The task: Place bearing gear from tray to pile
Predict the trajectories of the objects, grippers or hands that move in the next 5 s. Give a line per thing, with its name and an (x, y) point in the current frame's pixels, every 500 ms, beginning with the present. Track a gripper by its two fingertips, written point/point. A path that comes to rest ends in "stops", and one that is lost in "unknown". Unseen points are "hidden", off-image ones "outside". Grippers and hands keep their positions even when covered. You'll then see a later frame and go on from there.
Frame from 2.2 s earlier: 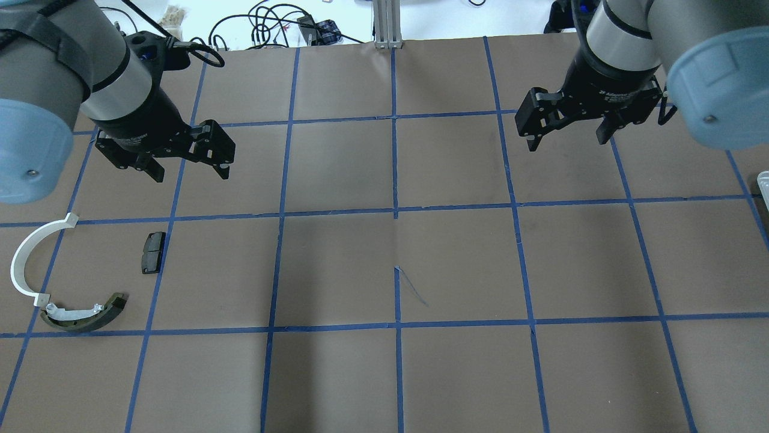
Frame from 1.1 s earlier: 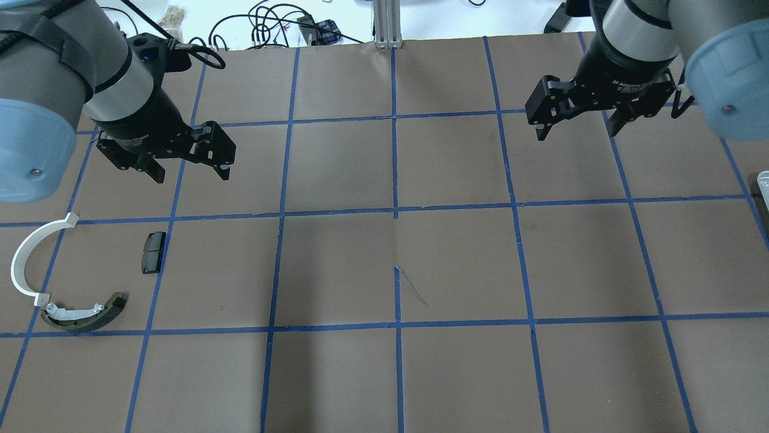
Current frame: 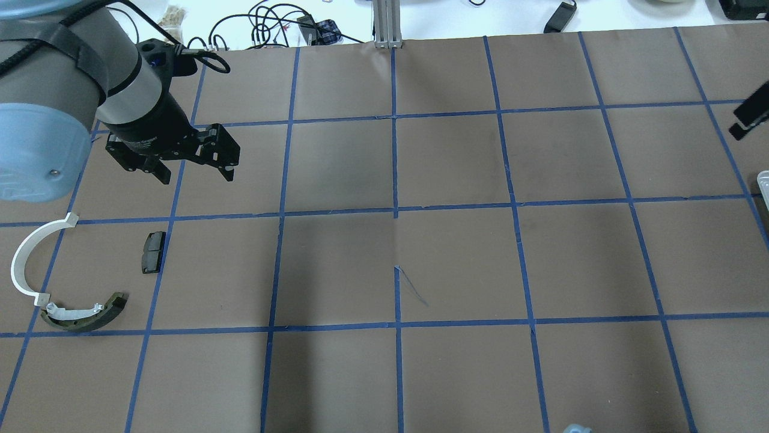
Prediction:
small black bearing gear: hidden hidden hidden hidden hidden hidden hidden hidden (660, 143) (520, 145) (427, 190)
robot's right gripper: (745, 133)/outside outside outside outside outside outside outside outside (673, 137)/(685, 133) (513, 141)/(524, 138) (404, 185)/(415, 184)

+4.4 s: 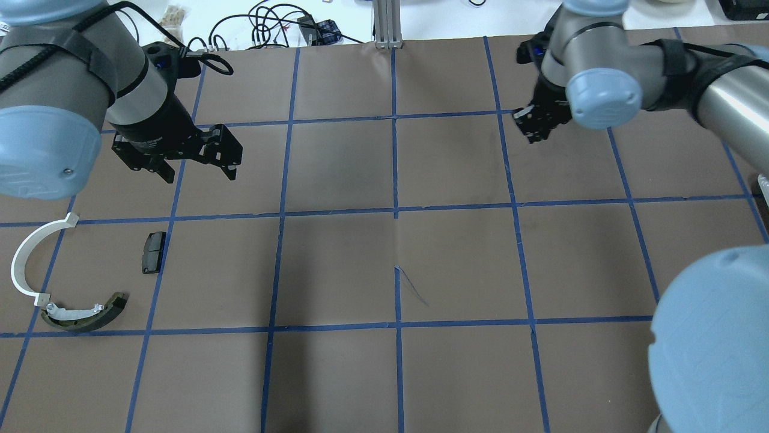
small black bearing gear: (533, 138) (441, 183) (378, 221) (373, 235) (370, 237) (370, 237) (370, 237) (370, 237) (370, 236) (369, 235) (302, 216)
robot's left gripper: (176, 179)/(233, 175) (177, 179)/(233, 176) (176, 176)/(232, 173) (181, 179)/(236, 175) (203, 186)/(256, 183) (265, 194)/(314, 194) (323, 214)/(367, 215) (341, 226)/(382, 228) (350, 230)/(383, 233) (363, 232)/(373, 233) (343, 208)/(354, 209)
robot's right gripper: (536, 137)/(547, 134) (414, 177)/(426, 176) (373, 219)/(385, 218) (366, 219)/(395, 216) (418, 187)/(459, 172) (545, 166)/(579, 143) (701, 169)/(717, 135) outside outside outside outside

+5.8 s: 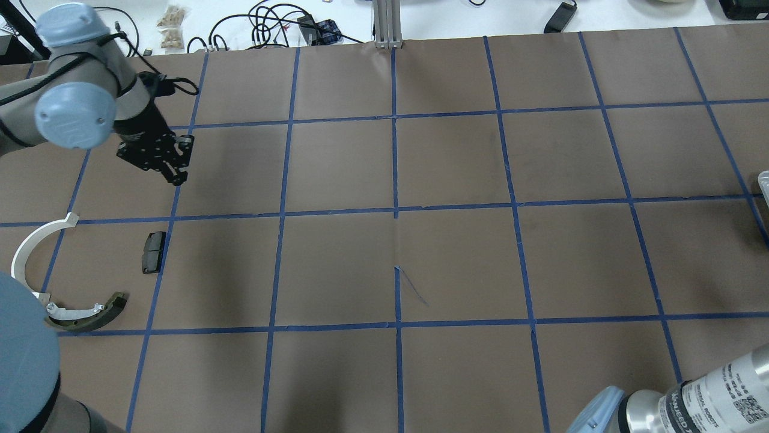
small black bearing gear: (177, 180) (128, 218) (108, 239) (112, 249) (115, 255) stops
small black bearing gear: hidden hidden hidden hidden (698, 179) (588, 167) (452, 178) (399, 213) (378, 234) (380, 241) (380, 242)
robot's left gripper: (173, 180)/(184, 179) (124, 218)/(134, 216) (106, 239)/(116, 236) (109, 249)/(119, 246) (104, 252)/(122, 248) (80, 243)/(122, 234) (77, 229)/(119, 220) (106, 202)/(149, 199) (135, 194)/(178, 194) (198, 187)/(242, 189) (267, 195)/(311, 196)
robot's right gripper: outside outside outside outside (719, 181)/(721, 169) (595, 164)/(601, 154) (463, 173)/(474, 166) (392, 218)/(405, 215) (376, 237)/(397, 233) (401, 195)/(444, 188) (493, 149)/(544, 141)

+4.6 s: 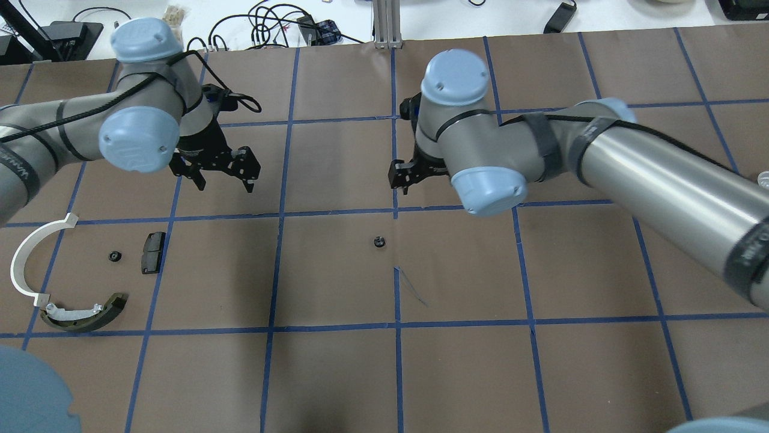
small black bearing gear: (380, 242) (380, 242) (380, 242) (380, 242) (380, 242) (380, 242) (373, 237) (288, 200) (186, 190) (119, 220) (102, 245)
robot's left gripper: (208, 187)/(251, 189) (277, 196)/(321, 197) (329, 221)/(372, 222) (345, 241)/(387, 243) (353, 241)/(393, 243) (363, 244)/(387, 245) (368, 240)/(379, 240) (302, 196)/(312, 196) (186, 191)/(197, 190) (115, 224)/(125, 223) (101, 246)/(111, 246)
robot's right gripper: (411, 187)/(455, 180) (501, 147)/(554, 139) (543, 104)/(609, 93) (537, 100)/(604, 93) (522, 118)/(588, 117) (530, 121)/(596, 120) (529, 119)/(596, 117) (528, 119)/(595, 117) (528, 119)/(594, 117) (528, 119)/(595, 117) (528, 125)/(594, 123)

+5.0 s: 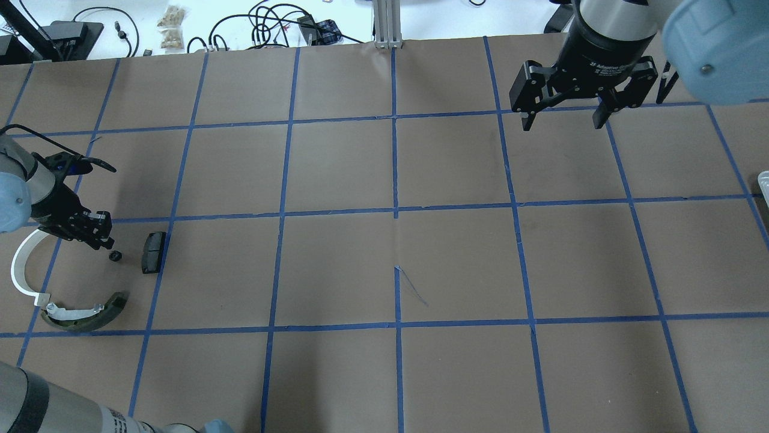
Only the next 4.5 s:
small black bearing gear: (102, 244) (99, 252) (96, 257) (102, 259) stops
robot's left gripper: (101, 246)/(111, 245) (99, 255)/(109, 254) (95, 259)/(105, 259) (94, 261)/(106, 261) (73, 246)/(112, 244) (93, 189)/(140, 187) (158, 136)/(211, 136) (191, 151)/(248, 156) (185, 180)/(244, 185) (182, 191)/(242, 191)

